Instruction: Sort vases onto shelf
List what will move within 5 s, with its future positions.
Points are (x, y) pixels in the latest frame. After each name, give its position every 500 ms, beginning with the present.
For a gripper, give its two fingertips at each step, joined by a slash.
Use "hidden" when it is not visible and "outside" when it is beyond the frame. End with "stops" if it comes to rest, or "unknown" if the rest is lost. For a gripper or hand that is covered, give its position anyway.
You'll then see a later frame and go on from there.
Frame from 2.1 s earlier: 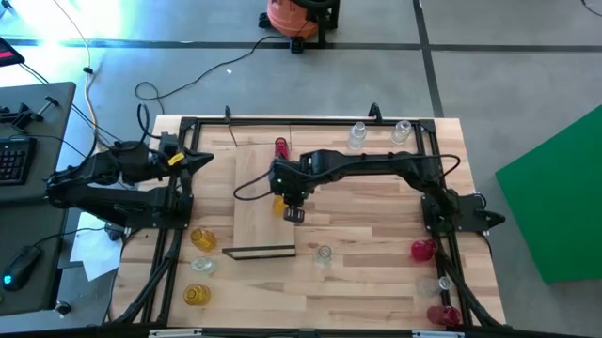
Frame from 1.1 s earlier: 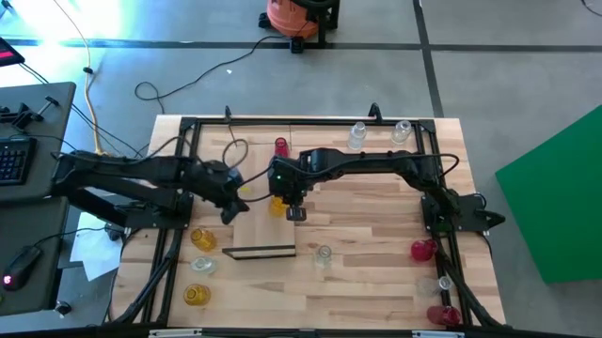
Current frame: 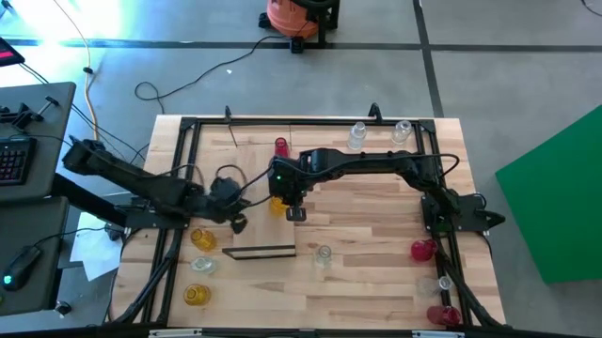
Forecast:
robot's left gripper: (250, 203)/(250, 203) (240, 203)/(240, 203) (247, 212)/(247, 212) (260, 212)/(260, 212) (275, 213)/(275, 213) (277, 210)/(277, 210) stops
robot's right gripper: (283, 201)/(283, 199) (283, 202)/(283, 200) (283, 200)/(283, 197) (282, 199)/(282, 197) (282, 199)/(282, 196) (282, 198)/(282, 196) (284, 203)/(284, 199) (283, 204)/(283, 197) (285, 206)/(285, 199) (281, 200)/(281, 193) (277, 191)/(278, 184)

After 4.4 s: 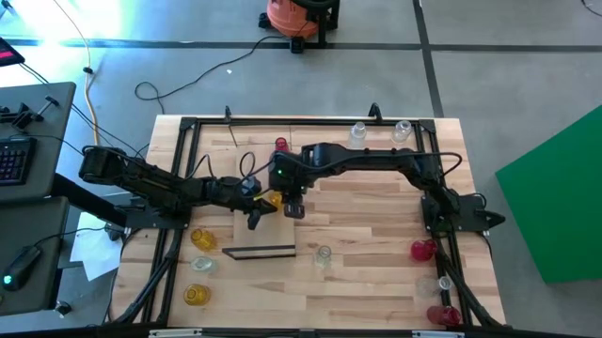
robot's left gripper: (278, 210)/(278, 210) (278, 209)/(278, 209) (277, 214)/(277, 214) (257, 190)/(257, 190) (242, 186)/(242, 186) (239, 196)/(239, 196) (238, 201)/(238, 201) stops
robot's right gripper: (282, 202)/(282, 194) (280, 196)/(280, 188) (278, 180)/(279, 173) (311, 164)/(313, 156) (327, 165)/(330, 158) (323, 221)/(328, 214) (317, 260)/(322, 253) (319, 256)/(323, 249) (304, 246)/(311, 241) (309, 256)/(316, 251) (315, 257)/(322, 251)

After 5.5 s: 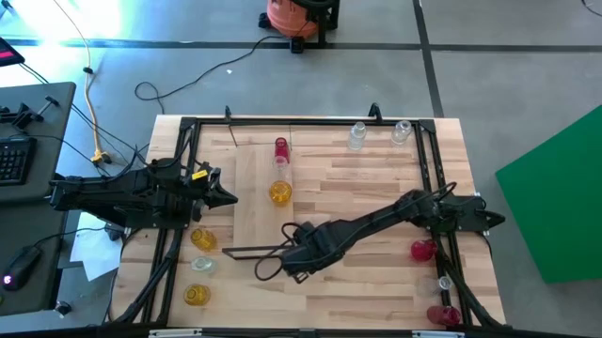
clear glass vase: hidden hidden hidden hidden (322, 263) (321, 264) (318, 256) (313, 238) (308, 220) (300, 199) (279, 209)
robot's right gripper: (312, 261)/(320, 255) (318, 261)/(325, 255) (318, 260)/(326, 254) (319, 258)/(326, 253) (322, 262)/(329, 255) (328, 260)/(329, 259) (324, 249)/(324, 249) (319, 231)/(319, 231) (321, 221)/(321, 221) (324, 185)/(324, 185) (291, 199)/(291, 199)

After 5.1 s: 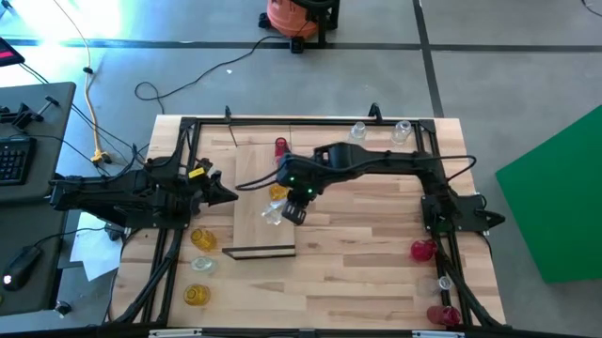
clear glass vase: (275, 212) (270, 218) (267, 223) (270, 225) (274, 232) (275, 231) (277, 230) stops
robot's left gripper: (238, 199)/(238, 199) (245, 229)/(245, 229) (253, 232)/(253, 232) (261, 233)/(261, 233) (264, 226)/(264, 226) (265, 228)/(265, 228) (269, 229)/(269, 229) (270, 225)/(270, 225) stops
robot's right gripper: (289, 202)/(289, 202) (280, 206)/(280, 206) (278, 212)/(278, 212) (279, 216)/(279, 215) (284, 219)/(285, 219) (284, 217)/(284, 217) (285, 217)/(285, 216) (283, 218)/(283, 215) (282, 221)/(282, 217) (281, 222)/(281, 218) (280, 225)/(280, 217)

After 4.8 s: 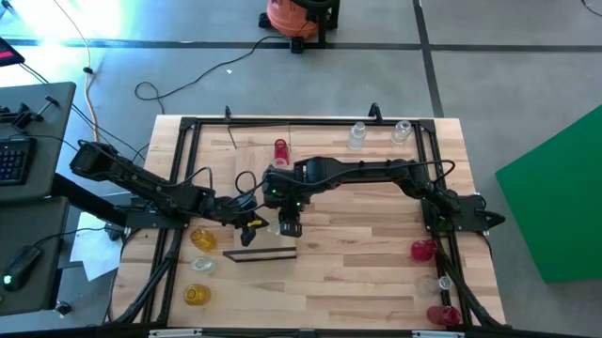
clear glass vase: (277, 226) (277, 225) (277, 225) (278, 223) (279, 222) (280, 220) (280, 220) (280, 220) (278, 218) (273, 216) (267, 214)
robot's left gripper: (268, 224)/(268, 224) (268, 221)/(268, 221) (268, 226)/(268, 226) (265, 227)/(265, 227) (265, 226)/(265, 226) (260, 223)/(260, 223) (243, 201)/(243, 201) (234, 195)/(234, 195) stops
robot's right gripper: (280, 224)/(280, 217) (279, 224)/(280, 216) (281, 225)/(281, 217) (282, 224)/(282, 215) (273, 225)/(273, 217) (292, 204)/(293, 197) (297, 207)/(297, 207) (292, 222)/(292, 222) (287, 224)/(287, 224) (275, 222)/(275, 222) (267, 221)/(267, 221)

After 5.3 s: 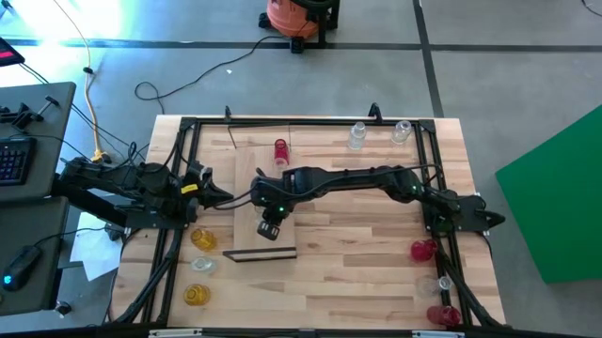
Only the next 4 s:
clear glass vase: (264, 212) hidden hidden hidden hidden (260, 206) (257, 199) stops
robot's right gripper: (265, 221)/(265, 221) (257, 223)/(257, 223) (254, 215)/(254, 215) (253, 216)/(253, 216) (264, 218)/(264, 218) (262, 210)/(262, 210) (257, 201)/(257, 201) (254, 195)/(254, 195) (264, 205)/(264, 205)

